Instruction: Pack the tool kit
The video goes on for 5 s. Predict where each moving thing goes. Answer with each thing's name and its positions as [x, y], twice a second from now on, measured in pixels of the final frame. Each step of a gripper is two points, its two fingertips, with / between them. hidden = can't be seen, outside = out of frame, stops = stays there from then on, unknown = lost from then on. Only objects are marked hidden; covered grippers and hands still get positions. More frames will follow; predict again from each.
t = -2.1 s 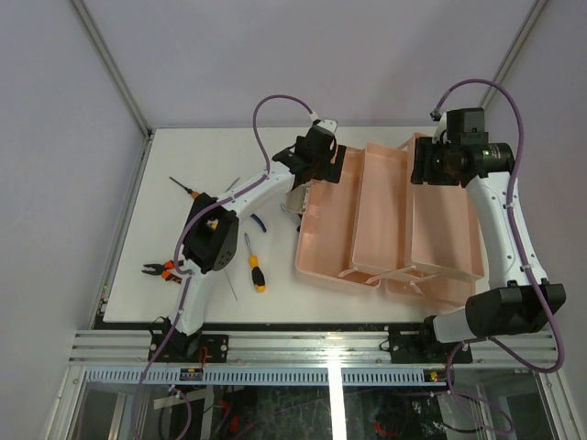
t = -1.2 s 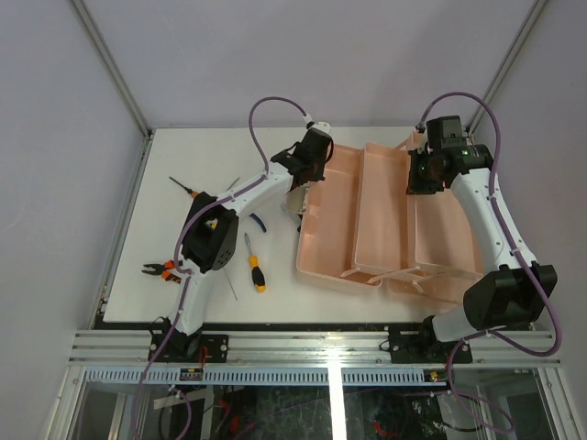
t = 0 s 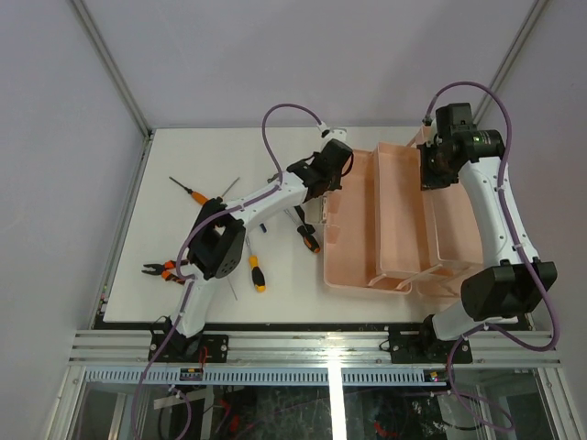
robot's left gripper: [329, 180]/[329, 180] [319, 180]/[320, 180] [307, 183]/[333, 187] [299, 151]/[330, 153] [231, 157]/[257, 144] [237, 165]/[260, 150] [202, 178]/[226, 160] [203, 192]/[227, 174] [202, 203]/[226, 186] stops
robot's right gripper: [425, 187]/[425, 187] [418, 180]/[418, 180] [411, 154]/[426, 152] [422, 139]/[446, 136] [416, 152]/[438, 150] [335, 139]/[353, 132] [287, 183]/[300, 176] [278, 197]/[292, 189] [280, 195]/[294, 186] [288, 191]/[290, 190] [284, 193]/[284, 193]

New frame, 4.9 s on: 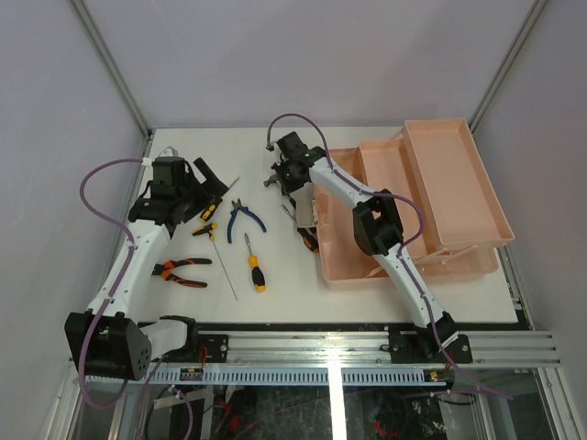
black-handled claw hammer: [292, 203] [278, 191] [277, 159] [311, 142] [342, 191] [347, 214] [346, 227] stops
robot's left gripper: [204, 206]/[228, 189] [204, 207]/[228, 189] [204, 207]/[228, 189] [205, 207]/[229, 190] [208, 210]/[231, 193] [205, 196]/[230, 180] [201, 195]/[228, 180] [197, 195]/[225, 181] [194, 199]/[222, 186] [186, 203]/[216, 190] [184, 207]/[215, 195]
robot's right gripper: [286, 193]/[286, 193] [271, 180]/[271, 180] [266, 144]/[266, 144] [314, 129]/[314, 129] [343, 175]/[343, 175] [346, 200]/[346, 200] [340, 209]/[348, 208] [333, 172]/[345, 170] [261, 193]/[272, 185] [258, 222]/[269, 211] [256, 228]/[266, 217]

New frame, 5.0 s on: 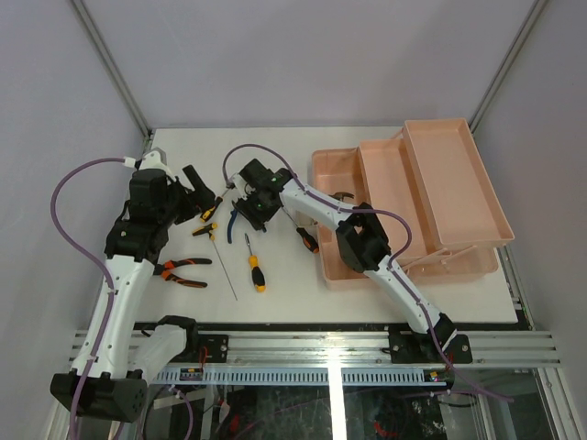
pink cantilever toolbox: [410, 206] [410, 206] [410, 206] [410, 206] [410, 206] [410, 206] [413, 206] [415, 205] [420, 204] stops
black-handled claw hammer: [346, 227] [346, 227] [346, 227] [346, 227] [346, 227] [346, 227] [349, 227] [350, 227] [354, 226] [358, 224] [359, 224]
blue-handled cutting pliers: [244, 219] [245, 220] [268, 182] [317, 124] [374, 158] [387, 172] [391, 174] [392, 172] [397, 169] stops
robot's right gripper: [257, 228]/[266, 217] [257, 220]/[257, 220] [264, 202]/[264, 202] [360, 123]/[360, 123] [390, 166]/[390, 166] [404, 180]/[404, 180] [407, 183]/[407, 183] [409, 181]/[409, 181] [413, 179]/[413, 179] [406, 174]/[413, 177] [403, 161]/[413, 165]

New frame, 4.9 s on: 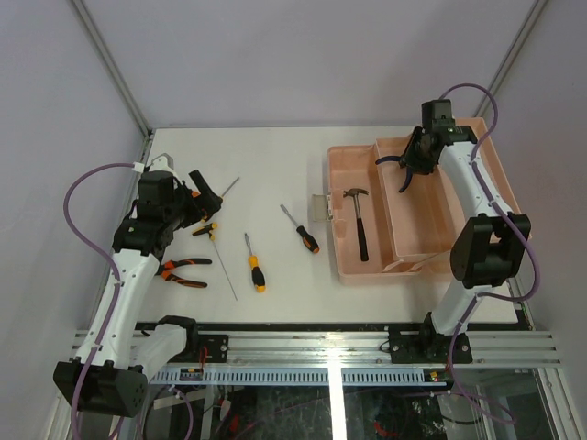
yellow and black T-handle hex key: [216, 254] [216, 254] [216, 254] [216, 254] [216, 254] [216, 254] [216, 254] [221, 240] [237, 199] [309, 186] [361, 195]
robot's left gripper: [193, 214]/[222, 200] [193, 213]/[222, 200] [193, 214]/[221, 201] [194, 214]/[222, 201] [197, 211]/[227, 203] [201, 219]/[230, 209] [204, 244]/[230, 232] [209, 238]/[222, 233] [218, 225]/[219, 224] [321, 155]/[322, 155] [364, 179]/[365, 178]
robot's right gripper: [404, 167]/[413, 171] [393, 154]/[403, 160] [386, 157]/[391, 160] [388, 162]/[396, 166] [387, 134]/[399, 137] [387, 162]/[402, 162] [368, 179]/[399, 173] [369, 183]/[401, 176] [370, 179]/[403, 172] [382, 156]/[418, 152] [411, 165]/[452, 164]

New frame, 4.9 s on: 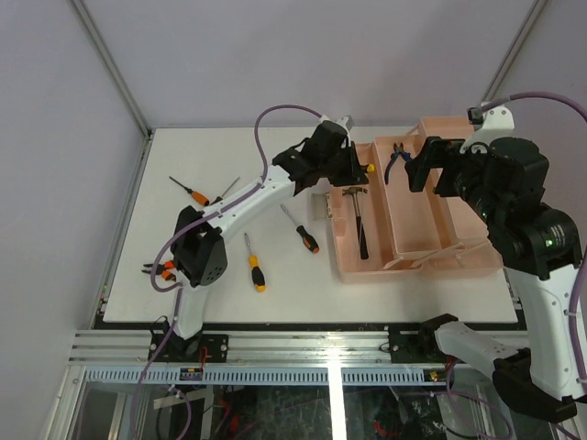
pink cantilever toolbox: [423, 201] [423, 201] [423, 201] [422, 201] [416, 203] stops
black-handled claw hammer: [359, 222] [359, 222] [359, 222] [358, 223] [352, 226] [347, 227] [347, 227] [347, 227] [347, 227] [348, 226] [350, 223]
blue-handled cutting pliers: [403, 162] [403, 162] [403, 162] [401, 163] [395, 165] stops
yellow and black T-handle hex key: [360, 194] [364, 199] [366, 204] [365, 211] [365, 219] [364, 223] [364, 223] [364, 223] hidden hidden [367, 218]
robot's left gripper: [362, 180]/[363, 179] [372, 183]/[372, 183] [369, 190]/[369, 190] [358, 195]/[378, 188] [349, 197]/[369, 189] [360, 176]/[360, 176] [253, 149]/[265, 143] [198, 185]/[214, 180] [193, 190]/[208, 185] [201, 190]/[214, 185] [201, 190]/[214, 185]
robot's right gripper: [408, 163]/[448, 161] [415, 174]/[456, 174] [428, 180]/[472, 181] [432, 182]/[477, 183] [428, 183]/[471, 184] [428, 184]/[471, 185] [405, 182]/[444, 180] [291, 169]/[321, 155] [288, 245]/[309, 224] [291, 263]/[306, 244] [295, 256]/[309, 239]

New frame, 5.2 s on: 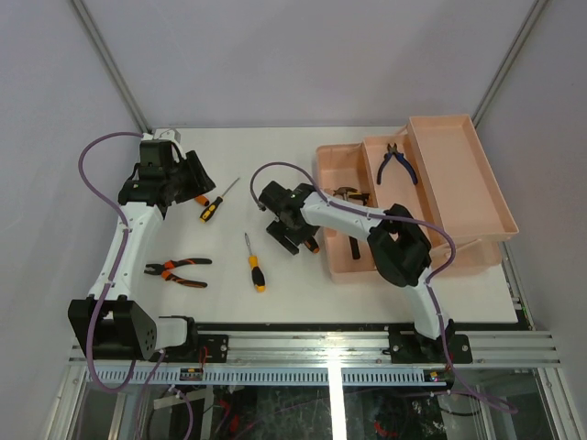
black and orange nut driver: [301, 229] [298, 229] [291, 229] hidden hidden [447, 154] [440, 162] stops
robot's left gripper: [201, 190]/[214, 185] [202, 190]/[215, 185] [202, 190]/[216, 185] [202, 190]/[216, 184] [203, 189]/[216, 184] [203, 190]/[217, 185] [197, 196]/[210, 191] [197, 218]/[209, 211] [179, 218]/[191, 208] [181, 247]/[187, 235] [197, 263]/[200, 252]
robot's right gripper: [298, 250]/[313, 234] [301, 256]/[313, 242] [302, 250]/[306, 246] [286, 207]/[292, 203] [416, 145]/[425, 143] [447, 181]/[455, 180] [441, 189]/[450, 188] [436, 184]/[462, 183] [389, 127]/[412, 118] [309, 171]/[324, 159] [319, 187]/[336, 174]

